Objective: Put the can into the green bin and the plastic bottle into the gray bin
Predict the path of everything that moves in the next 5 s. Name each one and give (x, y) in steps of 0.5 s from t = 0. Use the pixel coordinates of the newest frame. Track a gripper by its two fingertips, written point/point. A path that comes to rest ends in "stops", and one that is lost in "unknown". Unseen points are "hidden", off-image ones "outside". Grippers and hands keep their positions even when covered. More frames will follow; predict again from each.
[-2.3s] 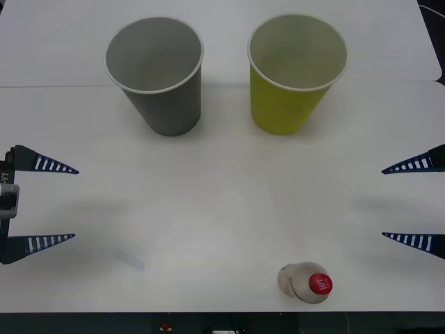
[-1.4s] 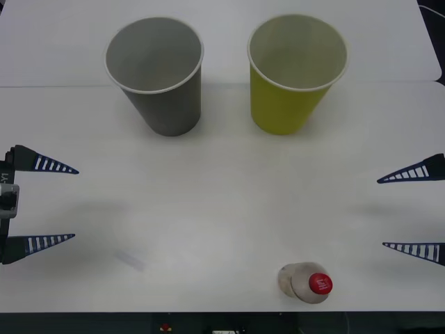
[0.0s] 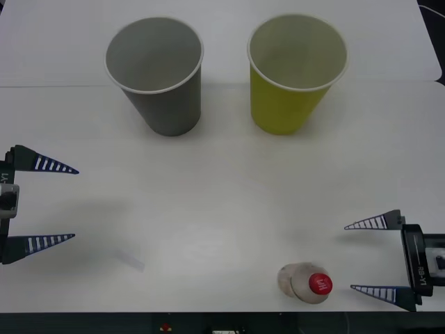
plastic bottle with red cap: (305, 282) (305, 282) (305, 282) (304, 278) (304, 271) (308, 254) (318, 218) (328, 182) (336, 124) (317, 76) (240, 35)
robot's right gripper: (355, 284)/(349, 230) (328, 296)/(324, 242) (303, 302)/(301, 249) (291, 301)/(289, 253) (288, 279)/(288, 269) (286, 268)/(286, 258) (293, 246)/(292, 237) (309, 201)/(308, 192) (314, 149)/(315, 141) (299, 106)/(302, 99) (230, 58)/(234, 53)

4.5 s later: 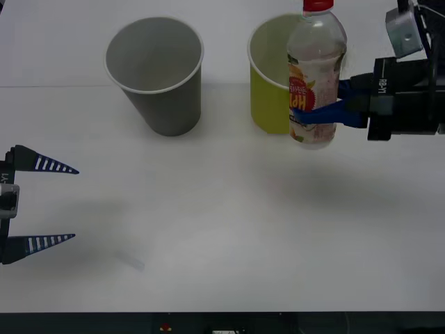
plastic bottle with red cap: (316, 73) (234, 33) (171, 11) (133, 13) (122, 23) (149, 52) (163, 71) (161, 71) (161, 71) stops
robot's right gripper: (296, 103)/(299, 97) (225, 56)/(230, 50) (165, 25)/(171, 21) (125, 28)/(131, 24) (114, 32)/(121, 27) (104, 38)/(131, 16) (127, 26)/outside (191, 52)/(217, 17) (258, 99)/(273, 55) (322, 140)/(327, 89) (356, 179)/(360, 124)

